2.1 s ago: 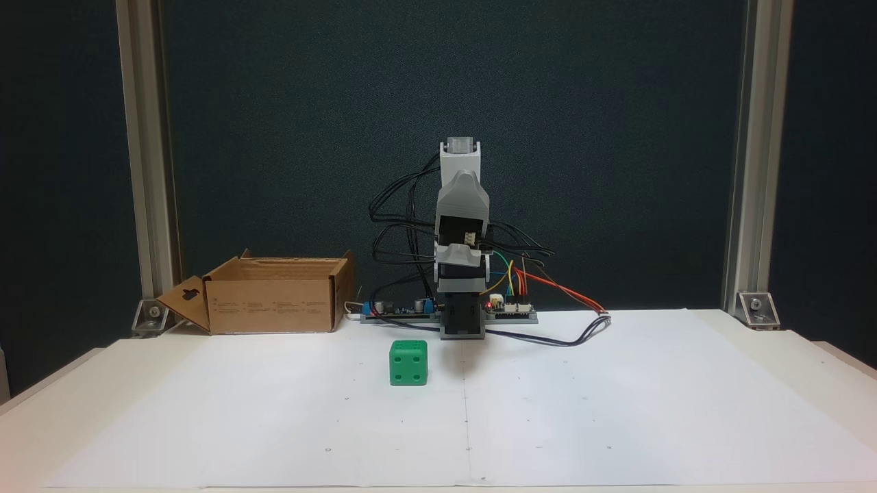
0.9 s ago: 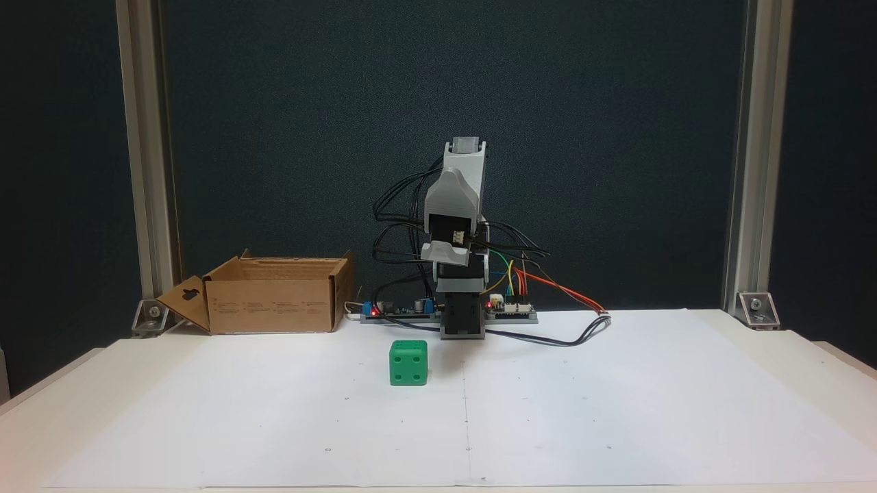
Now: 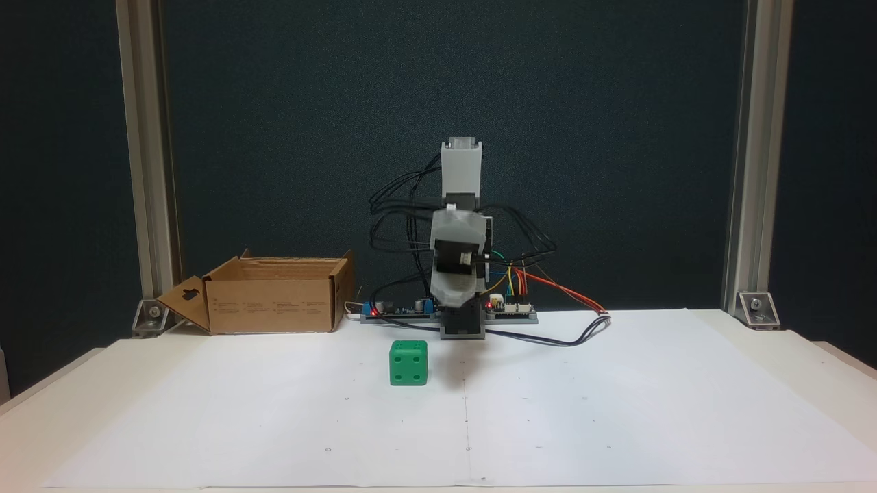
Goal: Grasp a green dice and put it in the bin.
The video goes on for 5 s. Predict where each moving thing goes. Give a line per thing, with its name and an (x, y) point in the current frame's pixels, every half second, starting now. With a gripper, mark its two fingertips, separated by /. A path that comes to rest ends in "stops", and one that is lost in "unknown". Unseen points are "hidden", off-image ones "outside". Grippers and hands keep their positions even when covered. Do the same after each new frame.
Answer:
grey robot gripper: (459, 215)/(454, 303) (458, 259)/(454, 314) (441, 251)/(449, 268) (396, 266)/(415, 268) (395, 278)/(410, 277) (391, 302)/(406, 295) (389, 318)/(404, 307) (393, 328)/(407, 315) (394, 343)/(408, 327) (394, 355)/(409, 337) (397, 363)/(413, 343)

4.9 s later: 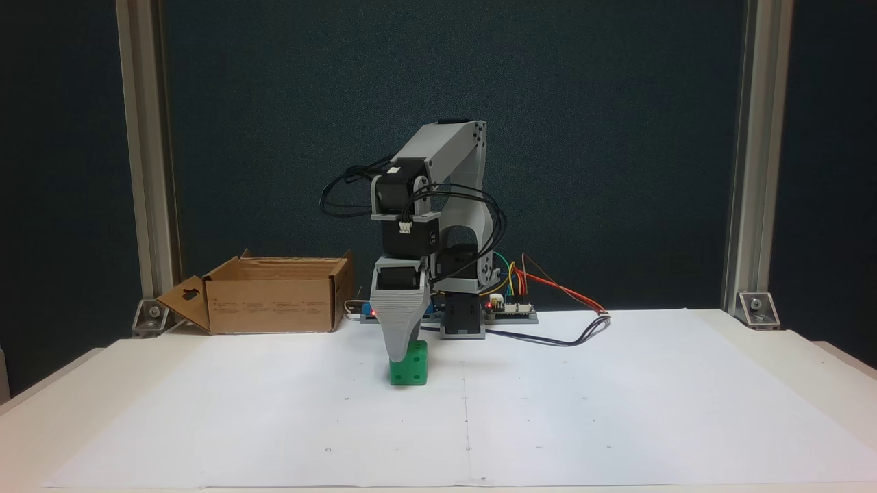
green dice: (408, 363) (408, 363) (408, 363) (405, 341) (401, 304) (396, 268) (358, 268) (311, 277) (284, 282) hidden hidden
grey robot gripper: (396, 360)/(412, 341) (399, 374)/(414, 352) (397, 386)/(413, 362) (391, 367)/(410, 345) (384, 327)/(407, 312) (376, 287)/(404, 278) (336, 278)/(370, 273) (289, 277)/(328, 274) (246, 249)/(290, 258) (238, 198)/(281, 229) (343, 224)/(366, 259)

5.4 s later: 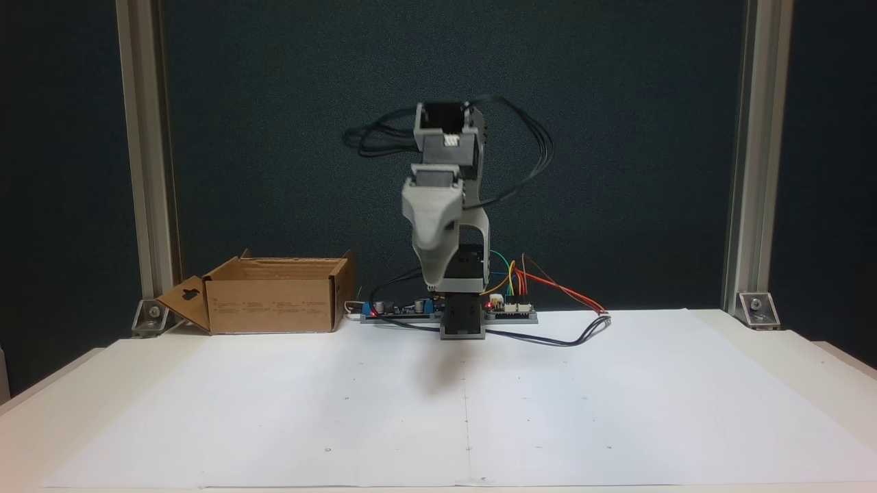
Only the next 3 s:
grey robot gripper: (428, 245)/(433, 282) (445, 238)/(444, 304) (462, 219)/(456, 308) (454, 211)/(447, 297) (451, 207)/(446, 292) (453, 196)/(448, 280) (456, 181)/(451, 267)

